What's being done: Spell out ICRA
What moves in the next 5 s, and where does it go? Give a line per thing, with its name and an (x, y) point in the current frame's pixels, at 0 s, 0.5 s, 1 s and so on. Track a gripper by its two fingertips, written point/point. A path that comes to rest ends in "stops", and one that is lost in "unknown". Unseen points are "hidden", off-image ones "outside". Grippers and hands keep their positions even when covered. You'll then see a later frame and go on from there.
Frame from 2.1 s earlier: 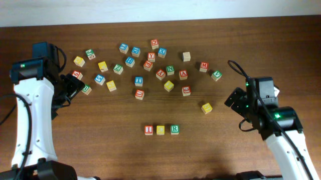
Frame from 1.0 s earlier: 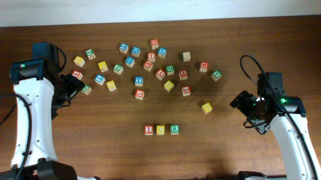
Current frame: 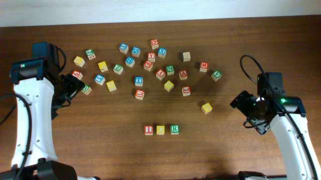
robot's right gripper: (235, 104)/(254, 123) (224, 106)/(242, 123) (209, 109)/(229, 120) (208, 100)/(227, 112) (207, 104)/(226, 115) (186, 106)/(203, 110) (181, 57)/(203, 60) (175, 71)/(193, 69) (177, 74)/(190, 72) (178, 74)/(189, 73) (177, 75)/(185, 74)

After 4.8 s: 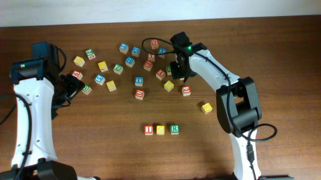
red letter A block: (183, 75) (192, 80) (201, 84) (211, 89) (202, 103) (194, 118) (189, 127) hidden hidden hidden (186, 129)
robot's right gripper: (175, 74)/(185, 73) (178, 75)/(185, 74) (180, 76)/(186, 75) (205, 89)/(212, 87) (218, 107)/(225, 106) (188, 126)/(193, 126) (184, 122)/(190, 122) (181, 127)/(188, 127) (182, 131)/(188, 130) (181, 131)/(188, 131) (179, 125)/(187, 124)

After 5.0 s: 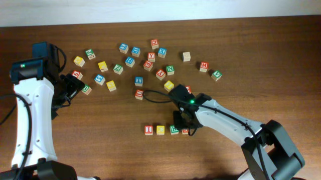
red letter I block: (148, 130) (148, 130) (148, 130) (148, 130) (148, 130) (148, 130) (148, 130) (148, 130) (153, 130) (155, 129) (158, 129)
robot's left gripper: (57, 113)/(77, 92) (57, 113)/(78, 92) (59, 113)/(79, 91) (88, 111)/(111, 95) (117, 106)/(131, 104) (122, 119)/(122, 119) (130, 130)/(130, 130) (138, 133)/(138, 133) (147, 135)/(147, 135) (148, 134)/(148, 134) (153, 133)/(153, 133)
robot's right gripper: (179, 125)/(187, 124) (182, 108)/(190, 107) (233, 92)/(261, 100) (227, 94)/(252, 102) (221, 112)/(234, 116) (209, 113)/(215, 114) (211, 118)/(212, 118) (197, 127)/(197, 127) (192, 128)/(192, 128) (190, 127)/(191, 127) (189, 128)/(189, 128)

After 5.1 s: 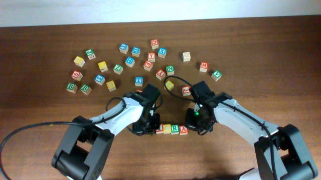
robot's left gripper: (153, 133)/(153, 133) (153, 133)/(153, 133) (148, 129)/(148, 129) (152, 132)/(152, 132) (148, 134)/(148, 134) (151, 117)/(151, 117) (157, 122)/(157, 122) (157, 124)/(157, 124) (146, 124)/(146, 124) (143, 131)/(143, 131) (122, 126)/(122, 126)
robot's right gripper: (189, 128)/(189, 128) (188, 128)/(188, 128) (194, 130)/(194, 130) (187, 129)/(187, 129) (192, 125)/(192, 125) (197, 122)/(198, 122) (197, 122)/(198, 123) (197, 122)/(198, 123) (197, 124)/(198, 124) (189, 140)/(190, 140) (184, 137)/(185, 137)

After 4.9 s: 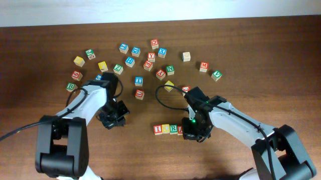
red letter I block: (158, 130) (158, 130) (158, 130) (158, 130) (157, 129) (156, 128) (155, 126) stops
yellow letter C block: (166, 129) (166, 129) (166, 129) (165, 129) (165, 128) (164, 127) (162, 125) stops
green letter R block: (174, 129) (174, 129) (174, 129) (173, 128) (173, 128) (172, 128) (170, 125) (169, 125) (169, 125) hidden hidden
red letter A block: (182, 130) (182, 129) (182, 128) (181, 128) (181, 128) (180, 128) (177, 126) (177, 125) (177, 125) hidden hidden
robot's left gripper: (123, 126)/(123, 126) (122, 126)/(122, 126) (126, 127)/(126, 127) (138, 132)/(138, 132) (149, 133)/(149, 133) (150, 131)/(150, 131) (147, 127)/(147, 127) (148, 125)/(148, 125) (142, 126)/(142, 126) (120, 123)/(120, 123) (107, 124)/(107, 124)
robot's right gripper: (185, 138)/(186, 138) (183, 135)/(184, 136) (183, 134)/(183, 134) (198, 125)/(198, 125) (187, 125)/(187, 125) (184, 126)/(184, 126) (181, 123)/(181, 123) (181, 123)/(181, 123) (188, 125)/(188, 125) (171, 135)/(172, 135) (169, 132)/(170, 132)

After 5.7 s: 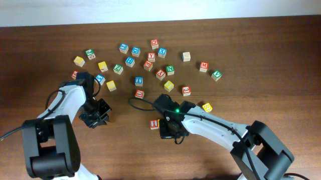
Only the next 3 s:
robot's right gripper: (168, 135)/(168, 135) (168, 133)/(168, 133) (168, 132)/(169, 132) (172, 139)/(173, 139) (178, 134)/(178, 134) (176, 132)/(176, 132) (174, 132)/(174, 132)

